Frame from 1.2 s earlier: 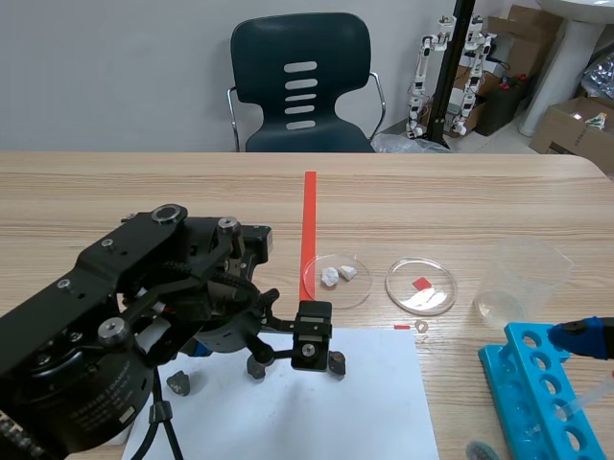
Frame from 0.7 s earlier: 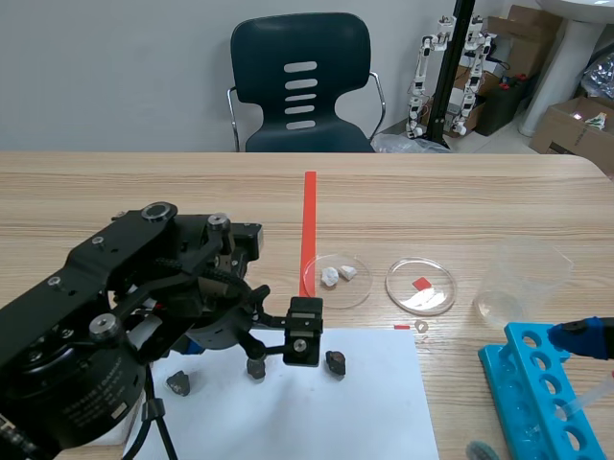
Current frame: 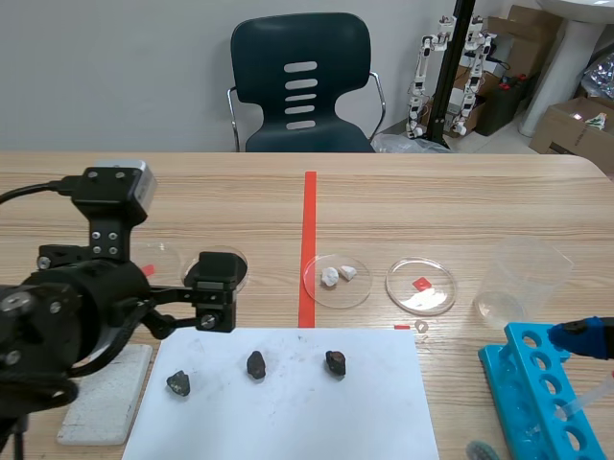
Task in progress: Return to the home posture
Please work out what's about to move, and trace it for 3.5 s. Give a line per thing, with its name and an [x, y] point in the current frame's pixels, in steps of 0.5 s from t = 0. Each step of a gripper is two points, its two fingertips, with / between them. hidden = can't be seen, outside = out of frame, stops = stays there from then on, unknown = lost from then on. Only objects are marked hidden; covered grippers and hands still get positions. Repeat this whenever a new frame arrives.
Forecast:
left gripper: [120, 280]/[200, 283] [114, 277]/[206, 308] [93, 302]/[177, 357] [85, 308]/[166, 372] stops

